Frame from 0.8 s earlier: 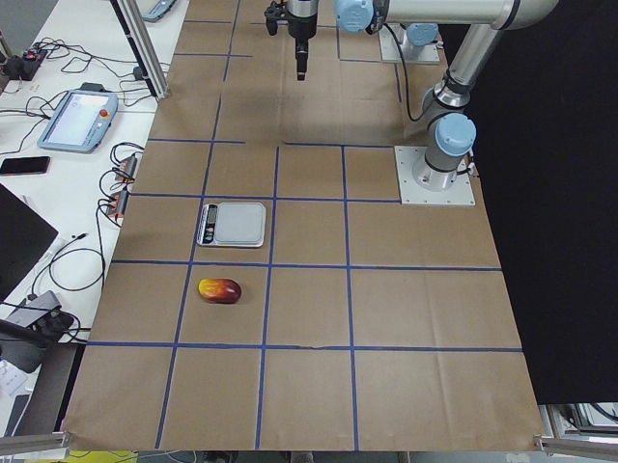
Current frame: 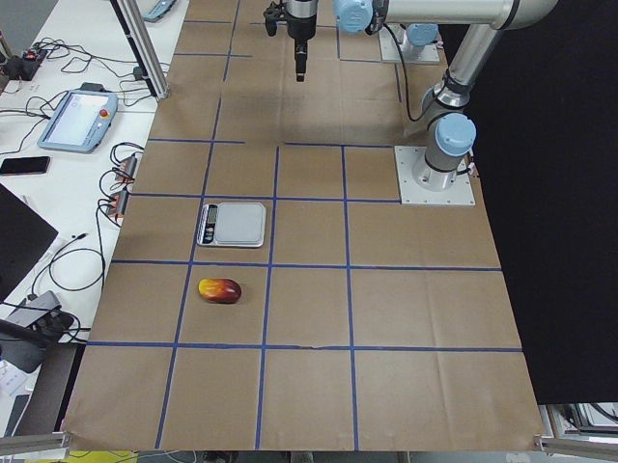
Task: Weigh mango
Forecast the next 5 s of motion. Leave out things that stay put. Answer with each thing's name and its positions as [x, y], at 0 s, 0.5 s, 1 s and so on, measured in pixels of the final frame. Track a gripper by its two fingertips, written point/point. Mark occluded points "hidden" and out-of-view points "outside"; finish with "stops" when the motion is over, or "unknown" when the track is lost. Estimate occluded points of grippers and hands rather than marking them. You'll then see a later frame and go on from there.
red and yellow mango: [219, 290] [219, 290] [219, 290] [219, 290] [219, 290] [219, 290] [219, 291] [219, 294] [223, 281] [231, 255] [232, 236]
black two-finger gripper: [300, 80]/[301, 67] [273, 136]/[274, 121] [245, 193]/[247, 175] [218, 249]/[220, 229] [212, 273]/[215, 252] [207, 296]/[211, 273] [205, 308]/[209, 285] [206, 308]/[210, 287] [212, 295]/[215, 274] [221, 268]/[224, 247] [223, 250]/[226, 229]

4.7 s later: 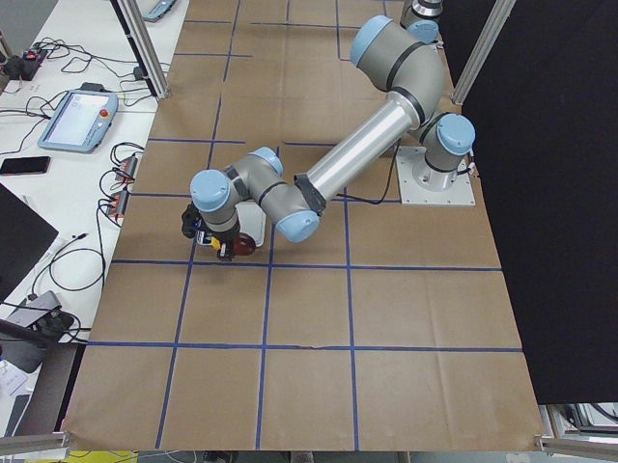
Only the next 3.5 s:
red and yellow mango: [234, 244] [231, 231] [229, 218] [228, 212] stops
black two-finger gripper: [225, 258]/[228, 236] [222, 244]/[225, 223] [220, 230]/[222, 210] [221, 208]/[224, 189] [234, 160]/[237, 144] [260, 89]/[261, 74] [277, 85]/[278, 70] [294, 81]/[295, 66]

